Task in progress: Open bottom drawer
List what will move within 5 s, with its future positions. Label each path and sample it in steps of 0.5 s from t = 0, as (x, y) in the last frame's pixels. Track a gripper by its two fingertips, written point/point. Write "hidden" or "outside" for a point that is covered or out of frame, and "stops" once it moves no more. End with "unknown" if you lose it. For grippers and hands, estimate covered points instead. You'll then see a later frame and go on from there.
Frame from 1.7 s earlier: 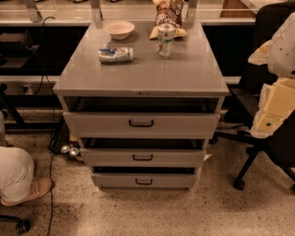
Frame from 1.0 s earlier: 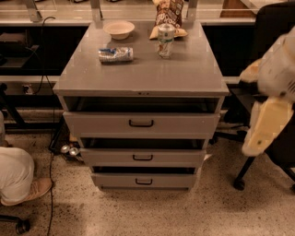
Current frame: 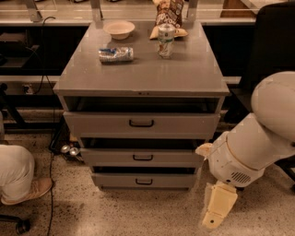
robot gripper with yellow fingers: (196, 151)/(206, 228) (196, 160)/(204, 234) (187, 172)/(192, 234) (173, 186)/(176, 234) (167, 194)/(170, 234) (167, 196)/(169, 234) (170, 193)/(170, 234) (169, 191)/(169, 230) (169, 187)/(168, 225) (168, 182)/(168, 221) (165, 177)/(166, 215)

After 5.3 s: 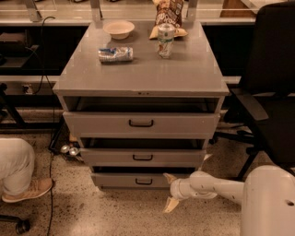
gray drawer with black handle: (143, 177) (143, 177) (143, 177) (143, 177) (143, 177) (143, 178) (143, 179) (143, 180) (143, 182) (143, 184) (143, 184)
robot gripper with yellow fingers: (164, 174)/(165, 212) (163, 172)/(166, 209) (163, 170)/(166, 205) (162, 169)/(164, 200) (162, 171)/(162, 192) (161, 173)/(162, 187) (161, 173)/(162, 186) (162, 175)/(163, 187) (165, 180)/(165, 189) (168, 184)/(168, 192) (174, 185)/(174, 189)

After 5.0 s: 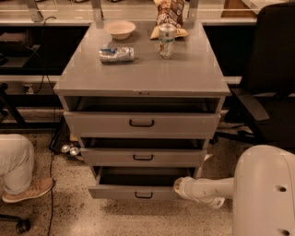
gray drawer with black handle: (143, 184) (143, 184) (143, 184) (143, 184) (143, 184) (143, 184) (143, 184) (143, 185) (143, 187) (143, 190) (143, 192)
robot gripper with yellow fingers: (174, 185)/(174, 189) (173, 187)/(174, 191) (172, 188)/(173, 191) (174, 179)/(172, 199) (176, 174)/(173, 207) (176, 175)/(174, 210) (174, 181)/(174, 211) (174, 184)/(173, 202) (175, 188)/(174, 202) (176, 193)/(175, 206) (177, 196)/(176, 210)

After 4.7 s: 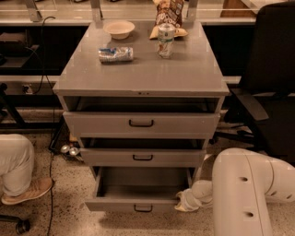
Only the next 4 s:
gray drawer with black handle: (143, 191) (143, 192) (143, 194) (143, 197) (143, 199) (142, 201) stops
robot gripper with yellow fingers: (177, 195)/(176, 208) (177, 197)/(176, 211) (178, 200)/(177, 213) (179, 205)/(177, 220) (180, 209)/(178, 224) (180, 213)/(178, 227) (181, 214)/(178, 229) (181, 214)/(178, 230) (181, 214)/(177, 234)

